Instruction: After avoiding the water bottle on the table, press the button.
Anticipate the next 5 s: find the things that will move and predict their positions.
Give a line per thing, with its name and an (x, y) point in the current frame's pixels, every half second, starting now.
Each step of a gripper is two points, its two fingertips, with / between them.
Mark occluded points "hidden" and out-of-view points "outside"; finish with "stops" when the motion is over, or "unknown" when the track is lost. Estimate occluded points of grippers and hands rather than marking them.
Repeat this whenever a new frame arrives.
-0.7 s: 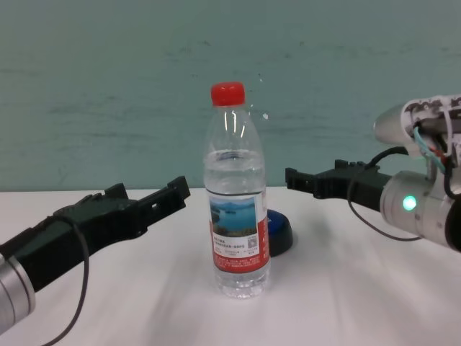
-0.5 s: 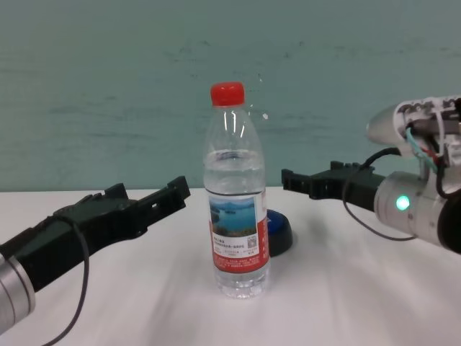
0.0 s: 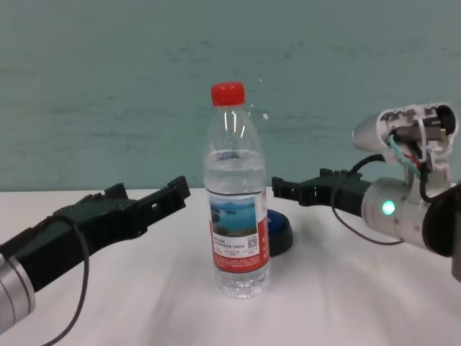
robot's right gripper: (266, 178)/(311, 172) (258, 187)/(303, 180) (256, 194)/(300, 187) (257, 197)/(302, 190) (258, 201)/(302, 194) (257, 204)/(301, 197) (260, 188)/(305, 182) (271, 167)/(318, 162) (292, 159)/(340, 156) (307, 156)/(357, 152) (319, 152)/(372, 148)

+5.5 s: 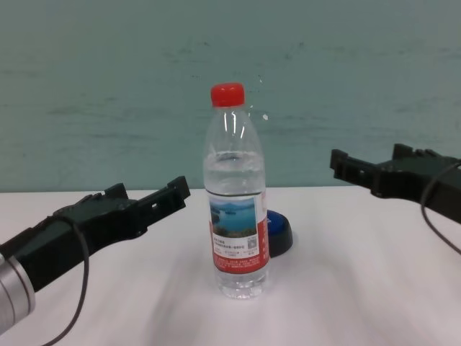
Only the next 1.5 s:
robot's right gripper: (331, 150)/(388, 148) (337, 158)/(397, 157) (329, 173)/(390, 170) (327, 178)/(388, 175)

